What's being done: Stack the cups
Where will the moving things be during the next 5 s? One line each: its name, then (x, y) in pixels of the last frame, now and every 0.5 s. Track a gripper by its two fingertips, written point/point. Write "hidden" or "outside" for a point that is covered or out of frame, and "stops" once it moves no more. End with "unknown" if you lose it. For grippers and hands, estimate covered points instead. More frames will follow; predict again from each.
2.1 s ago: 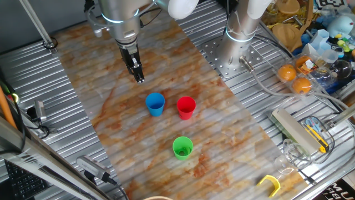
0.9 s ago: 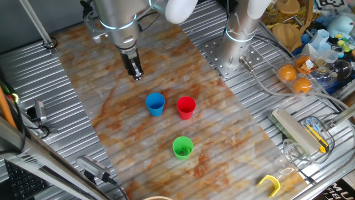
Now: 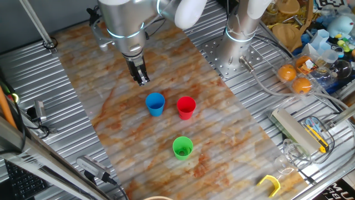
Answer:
blue plastic cup: (155, 104) (155, 104) (155, 104) (155, 104) (155, 105) (155, 105) (154, 106) (153, 106) (154, 112) (156, 119) (157, 118)
gripper: (141, 84)/(141, 84) (142, 88)/(142, 88) (144, 92)/(144, 92) (148, 98)/(146, 95) (151, 98)/(148, 94) (151, 99)/(148, 96) (150, 99)/(149, 97) (149, 98)/(149, 98) (149, 102)/(149, 102) (151, 111)/(151, 111) (152, 110)/(151, 110)

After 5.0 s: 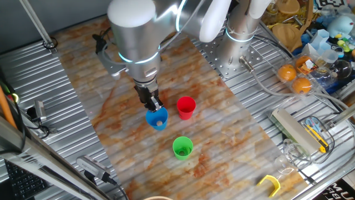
blue plastic cup: (157, 118) (157, 118) (162, 118) (178, 125) (185, 136) (185, 140) (185, 143) (184, 143) (184, 144) (182, 146) (181, 147)
gripper: (151, 110)/(151, 110) (151, 110)/(151, 110) (152, 110)/(152, 110) (169, 115)/(169, 115) (178, 128)/(178, 128) (178, 133)/(178, 133) (178, 134)/(178, 134) (177, 134)/(177, 134) (177, 135)/(177, 135) (177, 136)/(177, 136) (179, 138)/(176, 136)

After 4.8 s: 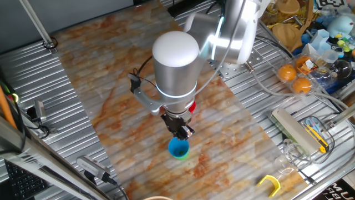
gripper: (178, 137)/(177, 136) (180, 135)/(172, 129) (181, 119)/(172, 113) (182, 111)/(173, 107) (183, 104)/(173, 102) (182, 103)/(172, 102) (183, 104)/(173, 104) (184, 104)/(175, 104) (181, 108)/(172, 108) (177, 108)/(177, 108) (176, 108)/(175, 108)

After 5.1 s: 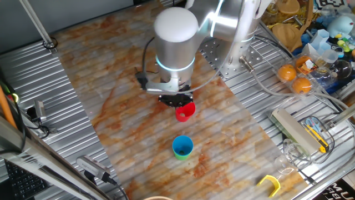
red plastic cup: (185, 111) (184, 120) (184, 129) (186, 131) (186, 139) (186, 139) (185, 142) (184, 142) (184, 142) (183, 144) (183, 146)
gripper: (175, 108)/(175, 108) (173, 118)/(173, 118) (174, 127)/(174, 127) (176, 128)/(175, 128) (177, 133)/(177, 133) (177, 133)/(176, 133) (176, 135)/(176, 135) (176, 134)/(176, 134) (175, 134)/(175, 134) (176, 136)/(174, 135) (179, 134)/(170, 129)

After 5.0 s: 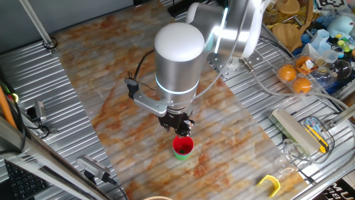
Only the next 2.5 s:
gripper: (179, 135)/(170, 130) (171, 129)/(168, 127) (154, 112)/(154, 112) (144, 96)/(144, 96) (143, 92)/(143, 92) (145, 90)/(145, 90)

